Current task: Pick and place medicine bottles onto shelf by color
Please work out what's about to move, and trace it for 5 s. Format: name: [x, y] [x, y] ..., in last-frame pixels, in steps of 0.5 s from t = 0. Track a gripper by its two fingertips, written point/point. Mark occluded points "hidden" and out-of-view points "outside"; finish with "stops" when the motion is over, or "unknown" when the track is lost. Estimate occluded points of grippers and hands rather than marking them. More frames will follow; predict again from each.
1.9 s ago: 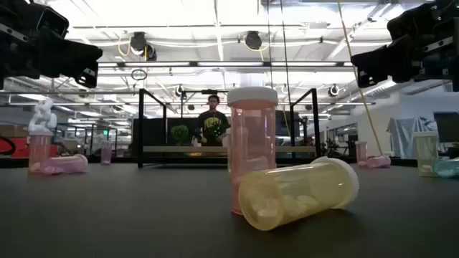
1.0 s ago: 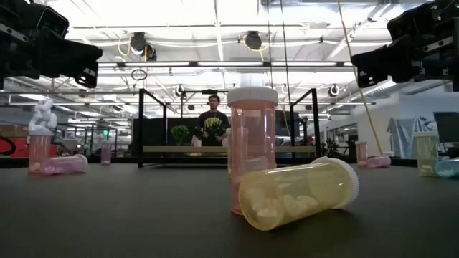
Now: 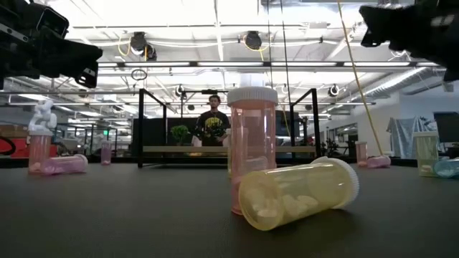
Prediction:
robot's left gripper: [102, 55]/[98, 53] [113, 53]/[111, 52] [111, 17]/[109, 14] [112, 17]/[110, 13] [123, 20]/[121, 16] [162, 6]/[162, 3] [189, 15]/[190, 11] [186, 44]/[195, 34] [126, 82]/[139, 80] [101, 124]/[116, 124] [101, 143]/[115, 143]
robot's right gripper: [360, 21]/[360, 21] [336, 45]/[336, 45] [323, 42]/[323, 42] outside [313, 16]/[311, 26] [314, 12]/[315, 25] [316, 30]/[320, 39] [334, 53]/[340, 58] [327, 57]/[335, 63] [317, 68]/[326, 74] [316, 71]/[325, 77]

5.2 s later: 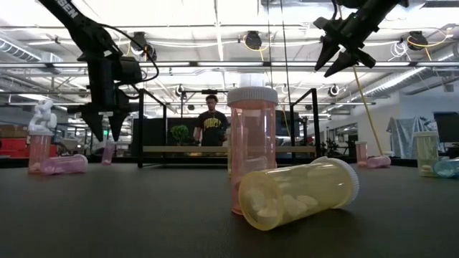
purple pill bottle with white cap: [108, 153] [107, 153] [105, 153] [105, 153] [105, 153] [105, 153] [105, 153] [130, 101] [153, 81] [175, 108] [186, 129]
robot's left gripper: [101, 143]/[116, 143] [108, 134]/[122, 134] [106, 137]/[117, 137] [104, 142]/[115, 141] [103, 148]/[113, 148] [103, 148]/[111, 148] [105, 148]/[109, 148] [114, 106]/[119, 106] [170, 69]/[175, 67] [192, 108]/[195, 108] [185, 126]/[188, 126]

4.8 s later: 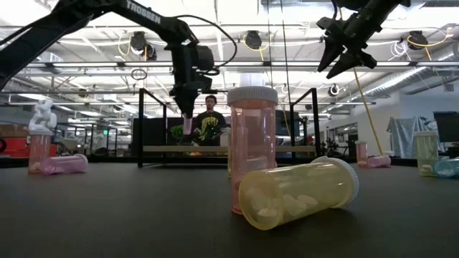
purple pill bottle with white cap: [188, 124] [184, 137] [177, 135] [160, 143] [160, 143] [160, 143] [161, 140] [164, 132] [167, 124] [190, 95] [230, 35]
robot's left gripper: [188, 119]/[190, 119] [184, 134]/[187, 134] [183, 135]/[187, 135] [180, 126]/[185, 126] [190, 104]/[192, 104] [182, 131]/[180, 133] [169, 140]/[166, 141] [165, 147]/[163, 148] [167, 143]/[167, 143] [196, 95]/[198, 94] [236, 31]/[238, 23]
robot's right gripper: [319, 72]/[327, 78] [319, 73]/[327, 78] [319, 73]/[327, 78] [319, 73]/[327, 78] [310, 65]/[317, 71] [310, 65]/[318, 72] [310, 65]/[317, 72] [310, 65]/[317, 72] [309, 64]/[316, 71] [295, 19]/[299, 28] outside/[284, 4]

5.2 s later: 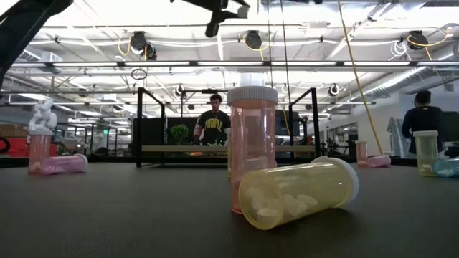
purple pill bottle with white cap: [243, 11] hidden hidden hidden hidden [278, 8] [277, 7] [277, 6] [277, 5] [277, 6] [269, 19]
robot's left gripper: [247, 15]/[250, 5] outside outside outside outside outside outside outside outside outside [276, 3]/outside
robot's right gripper: outside outside outside outside outside outside [270, 5]/[270, 12] [269, 0]/[270, 6] [269, 2]/[270, 7] [269, 1]/[270, 7] [272, 23]/[276, 31]

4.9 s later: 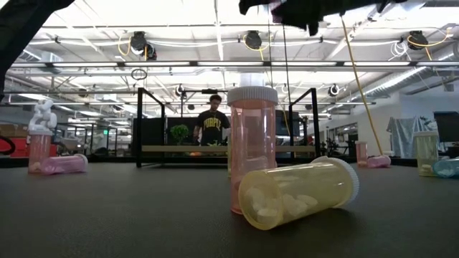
purple pill bottle with white cap: [275, 13] [245, 42] [215, 94] [206, 105] [217, 78] hidden hidden hidden hidden hidden hidden
robot's left gripper: outside [250, 25]/[252, 20] [219, 94]/[221, 92] [208, 119]/[210, 117] [226, 29]/[227, 23] outside outside outside outside outside outside
robot's right gripper: [271, 16]/[273, 24] [276, 16]/[282, 29] [278, 25]/[285, 37] [273, 34]/[281, 47] [250, 23]/[256, 40] outside/[252, 4] outside outside outside outside outside

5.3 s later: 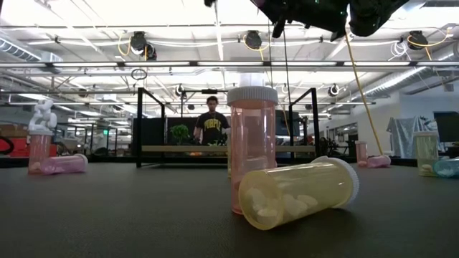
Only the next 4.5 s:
purple pill bottle with white cap: hidden hidden [256, 0] [256, 0] [256, 0] [255, 0] [247, 5] [218, 34] [205, 94] [193, 121]
robot's left gripper: outside outside outside outside outside outside outside [216, 30]/[218, 26] [205, 88]/[207, 86] [194, 115]/[196, 114]
robot's right gripper: outside outside outside outside outside outside [251, 3]/[249, 17] [259, 6]/[257, 23] [267, 6]/[267, 22] [269, 11]/[270, 26]

